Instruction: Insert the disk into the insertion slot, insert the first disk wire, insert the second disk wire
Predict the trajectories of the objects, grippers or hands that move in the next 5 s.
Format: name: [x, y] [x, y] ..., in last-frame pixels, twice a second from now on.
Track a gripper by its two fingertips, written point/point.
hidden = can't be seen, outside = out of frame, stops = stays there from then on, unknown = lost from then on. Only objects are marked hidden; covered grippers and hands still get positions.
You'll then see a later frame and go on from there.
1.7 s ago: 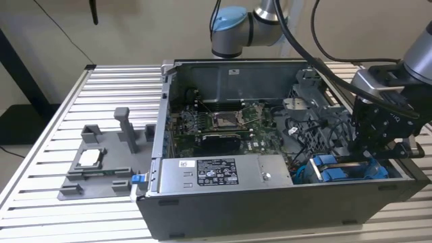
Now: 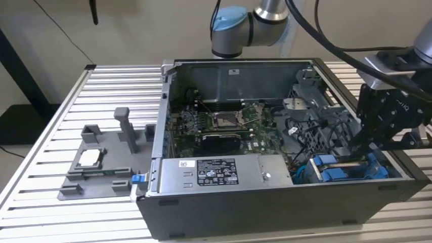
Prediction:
gripper: [357, 143]/[363, 151] [358, 140]/[364, 148] [359, 136]/[364, 144] [358, 131]/[363, 139] [353, 124]/[359, 132] [350, 118]/[355, 125] [348, 117]/[353, 124] [342, 117]/[346, 124] [334, 117]/[338, 124] [328, 117]/[332, 125] [323, 118]/[327, 125]

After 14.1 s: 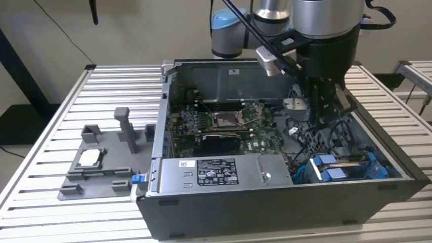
black disk cable with white tag: [300, 134] [300, 133] [300, 133] [300, 133] [300, 133] [302, 133] [304, 133] [306, 132] [308, 132] stops
gripper: [315, 121]/[320, 127] [315, 122]/[320, 128] [316, 123]/[320, 128] [317, 124]/[319, 127] [317, 125]/[319, 127] [321, 128]/[323, 131] [325, 132]/[327, 135] [329, 136]/[331, 139] [333, 140]/[335, 143] stops

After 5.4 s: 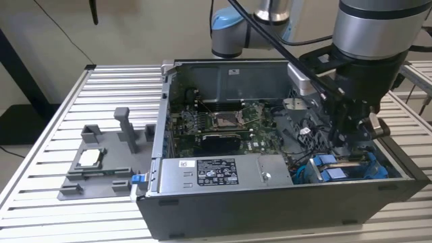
gripper: [335, 140]/[338, 142] [338, 141]/[340, 144] [342, 142]/[344, 145] [344, 144]/[346, 147] [344, 146]/[346, 148] [344, 147]/[346, 150] [344, 149]/[346, 152] stops

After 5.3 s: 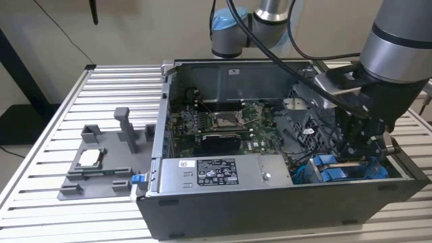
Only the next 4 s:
gripper: [343, 152]/[344, 155] [342, 153]/[344, 156] [342, 154]/[344, 157] [341, 152]/[345, 158] [342, 149]/[347, 155] [344, 146]/[349, 152] [346, 144]/[350, 150] [347, 142]/[352, 148] [348, 140]/[353, 146]

